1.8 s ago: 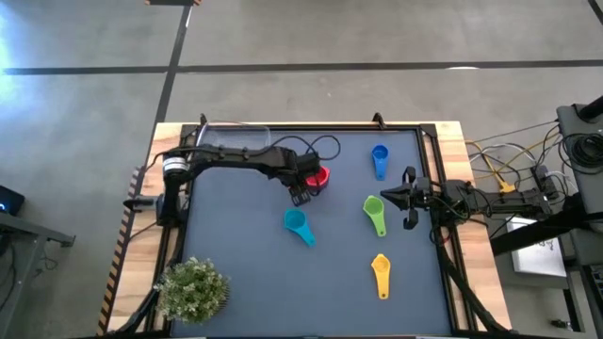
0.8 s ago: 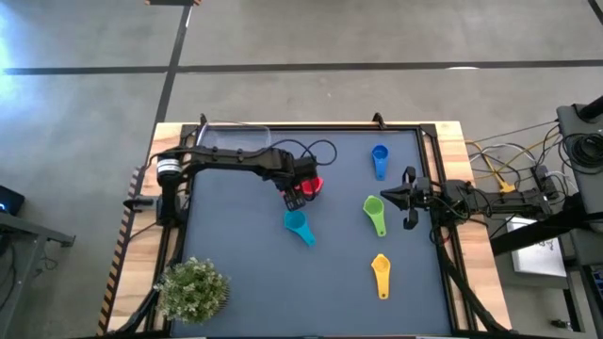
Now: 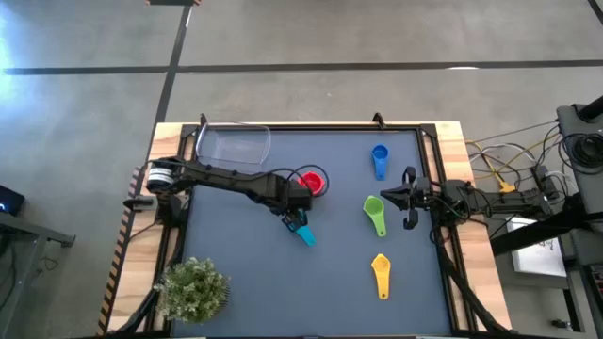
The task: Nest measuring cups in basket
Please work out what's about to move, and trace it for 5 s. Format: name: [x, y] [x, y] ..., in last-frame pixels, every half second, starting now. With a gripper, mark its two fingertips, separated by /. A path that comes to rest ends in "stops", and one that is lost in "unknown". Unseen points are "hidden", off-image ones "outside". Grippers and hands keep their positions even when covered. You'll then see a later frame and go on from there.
teal measuring cup: [299, 226] [299, 226] [297, 230] [297, 225] [298, 211] [299, 198] [299, 184] [301, 181] [305, 185] stops
robot's left gripper: [281, 204]/[290, 214] [285, 213]/[295, 222] [284, 216]/[291, 221] [293, 217]/[293, 217] [296, 177]/[296, 177] [301, 170]/[301, 170] [309, 169]/[309, 169] [309, 171]/[309, 171] [316, 173]/[315, 174] [314, 164]/[313, 167] [300, 180]/[300, 180]

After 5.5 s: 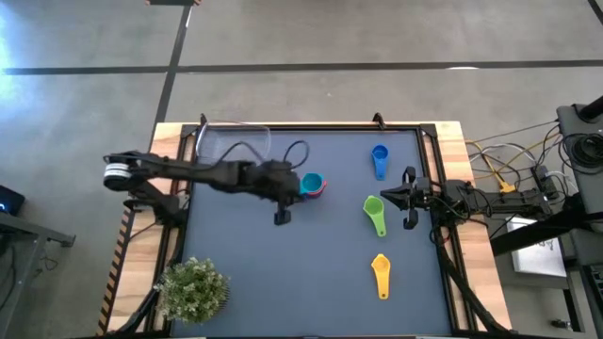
robot's left gripper: [304, 199]/[304, 199] [313, 195]/[313, 195] [306, 183]/[306, 183] [290, 189]/[290, 189] [289, 189]/[289, 189] [281, 182]/[281, 182] [277, 184]/[277, 184] [269, 185]/[269, 185] stops
robot's right gripper: [380, 195]/[380, 195] [380, 195]/[380, 195] [380, 195]/[380, 195] [382, 191]/[382, 191] [386, 176]/[386, 176] [381, 169]/[381, 169] [374, 172]/[374, 172] [377, 170]/[377, 170] [379, 177]/[380, 175] [375, 194]/[380, 186] [375, 200]/[380, 192]

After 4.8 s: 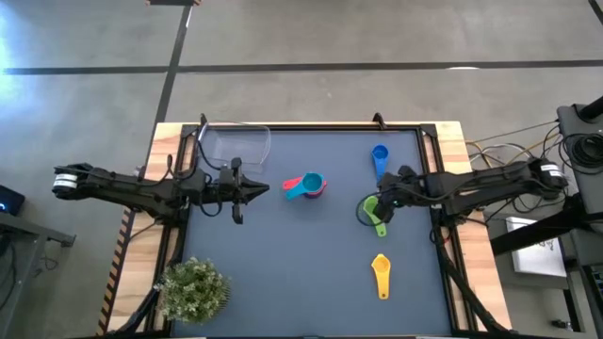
green measuring cup: [375, 215] [375, 215] [375, 215] [376, 214] [356, 203] [327, 188] [322, 189] [317, 190] [312, 191] stops
robot's right gripper: [375, 197]/[380, 189] [375, 200]/[380, 192] [371, 202]/[376, 194] [369, 200]/[372, 195] [355, 188]/[355, 188] [330, 172]/[330, 172] [315, 173]/[315, 173] [313, 170]/[316, 167] [314, 169]/[316, 160] [320, 206]/[317, 197] [318, 208]/[318, 208]

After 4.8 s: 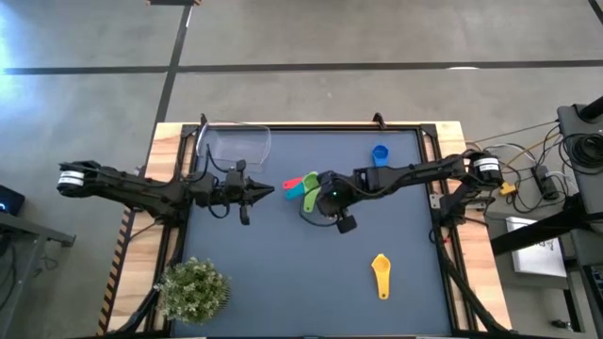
green measuring cup: [311, 191] [310, 190] [307, 186] [303, 178] stops
blue measuring cup: [380, 161] [380, 161] [380, 161] [380, 161] [380, 161] [380, 161] [382, 158] [383, 158] [383, 159] [383, 159] [367, 167]
robot's right gripper: [320, 209]/[319, 207] [317, 210]/[317, 210] [297, 209]/[297, 209] [296, 199]/[296, 199] [347, 146]/[347, 146] [376, 145]/[380, 141] [374, 149]/[380, 144] [375, 140]/[379, 136] [378, 141]/[380, 135] [381, 146]/[382, 140] [379, 141]/[380, 141]

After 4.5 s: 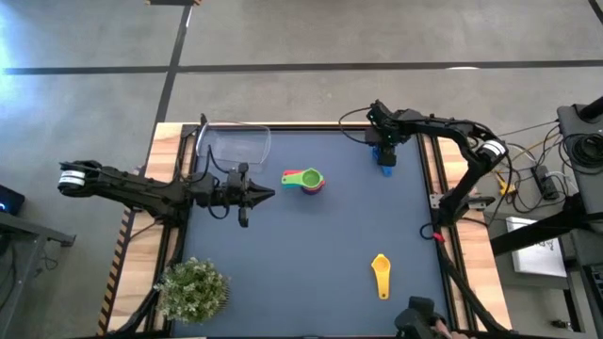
blue measuring cup: [383, 159] [367, 167] [351, 175] [342, 192] [338, 198] [337, 198] [337, 198] [337, 198] [333, 198] [317, 192] [304, 188]
robot's right gripper: [381, 146]/[382, 140] [379, 141]/[380, 141] [359, 152]/[359, 152] [343, 178]/[343, 178] [343, 183]/[345, 179] [338, 182]/[338, 175] [337, 182]/[337, 175] [336, 185]/[336, 178] [337, 183]/[337, 180] [336, 193]/[336, 193] [312, 164]/[312, 164]

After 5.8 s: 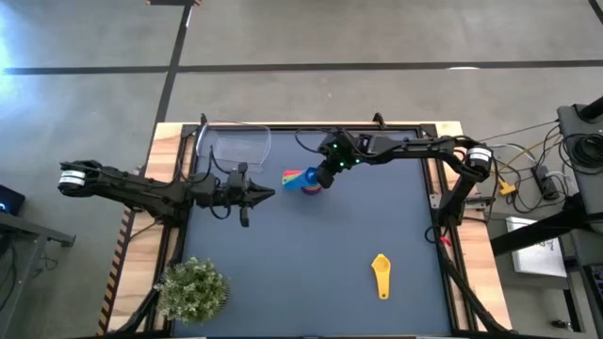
yellow measuring cup: [382, 275] [382, 275] [382, 275] [382, 275] [382, 275] [379, 272] [357, 257] [315, 201] [307, 175] [303, 178] [303, 180]
robot's right gripper: [316, 167]/[317, 166] [319, 168]/[322, 161] [361, 205]/[361, 199] [381, 242]/[380, 236] [377, 261]/[374, 256] [377, 260]/[375, 257] [358, 248]/[358, 248] [320, 188]/[320, 188] [318, 170]/[318, 170] [311, 168]/[312, 164] [320, 174]/[322, 167]

